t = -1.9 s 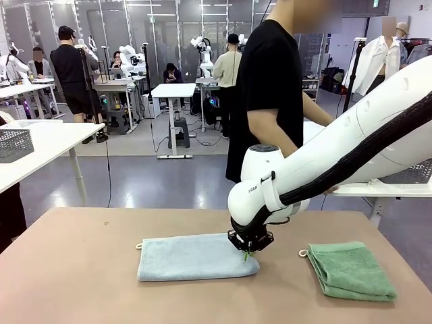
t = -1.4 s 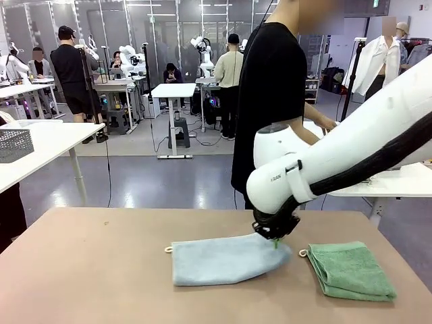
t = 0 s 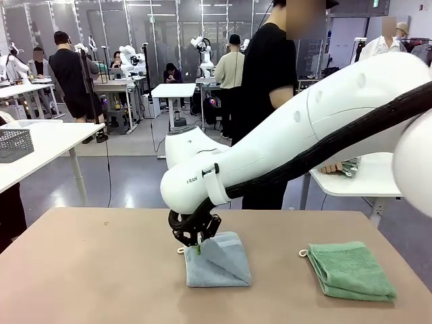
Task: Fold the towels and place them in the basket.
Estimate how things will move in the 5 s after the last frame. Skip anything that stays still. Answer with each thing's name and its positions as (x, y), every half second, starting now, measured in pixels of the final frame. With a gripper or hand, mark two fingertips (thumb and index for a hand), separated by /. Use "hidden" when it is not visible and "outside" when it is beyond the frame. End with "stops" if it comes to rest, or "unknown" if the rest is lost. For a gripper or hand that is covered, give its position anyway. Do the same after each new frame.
gray-green folded towels: (344, 165) (351, 157) hidden hidden hidden hidden hidden hidden hidden hidden hidden
human hand on the left: (341, 161)/(340, 169) outside outside outside outside outside outside outside (275, 188)/(266, 191) outside outside
robot's right gripper: (209, 247)/(191, 254) (202, 245)/(180, 251) (206, 240)/(178, 246) (205, 240)/(177, 247) (205, 240)/(177, 247) (206, 238)/(177, 245) (238, 237)/(208, 235) (262, 248)/(236, 239) (258, 263)/(236, 250) (251, 265)/(231, 250) (234, 260)/(231, 257)

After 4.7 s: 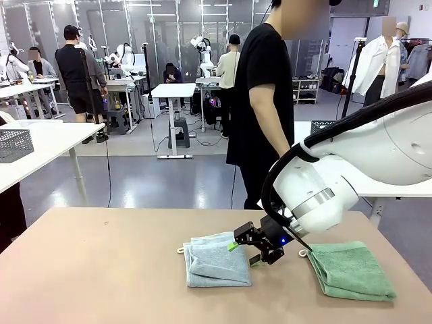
light blue towel: (217, 261) (213, 261) (209, 261) (208, 261) (223, 254) (248, 242) (281, 232) (311, 227) (337, 246) (352, 265) (353, 267)
human hand on the left: outside outside (269, 184)/(261, 187) (232, 190)/(229, 194) (212, 194)/(210, 199) (202, 196)/(199, 203) (208, 195)/(205, 201) (223, 192)/(221, 199) (213, 192)/(210, 200) stops
human hand on the right: outside outside outside (266, 173)/(269, 180) (266, 177)/(269, 184) (265, 185)/(269, 190) (274, 189)/(279, 195) (290, 193)/(294, 198) (283, 196)/(283, 202) stops
robot's right gripper: (248, 264)/(229, 250) (237, 263)/(226, 254) (229, 258)/(228, 256) (228, 258)/(227, 257) (228, 257)/(227, 256) (245, 225)/(244, 224) (287, 208)/(286, 207) (317, 205)/(316, 205) (346, 228)/(345, 227) (397, 255)/(376, 254) (398, 254)/(372, 254)

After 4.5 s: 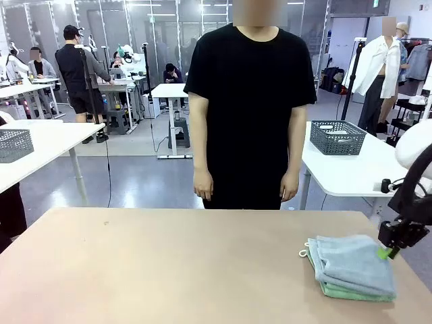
light blue towel: (352, 265) (353, 267) (353, 268) (353, 269) (353, 269) (353, 269) (352, 269) (351, 257) (348, 197) (346, 137) (342, 126)
green towel: (351, 271) (351, 271) (351, 271) (351, 271) (351, 271) (351, 271) (350, 271) (349, 260) (346, 203) (344, 146) hidden
human hand on the left: (212, 194)/(209, 200) (215, 194)/(212, 201) (218, 194)/(214, 202) (224, 195)/(221, 202) (227, 196)/(224, 203) (217, 198)/(214, 204) (197, 202)/(194, 207) (188, 204)/(184, 208) (224, 200)/(218, 205) (259, 196)/(252, 202) (279, 191)/(272, 197)
human hand on the right: (281, 196)/(282, 201) (284, 196)/(284, 202) (287, 197)/(287, 203) (291, 198)/(291, 204) (302, 198)/(301, 205) (320, 210)/(323, 216) (344, 240)/(359, 246) (360, 252)/(384, 257) (347, 193)/(367, 195) (333, 134)/(349, 132) (331, 123)/(341, 121)
robot's right gripper: (397, 255)/(376, 254) (398, 254)/(372, 254) (396, 248)/(369, 248) (397, 250)/(370, 249) (397, 250)/(370, 249) (398, 230)/(371, 230) outside/(421, 149) outside outside outside outside

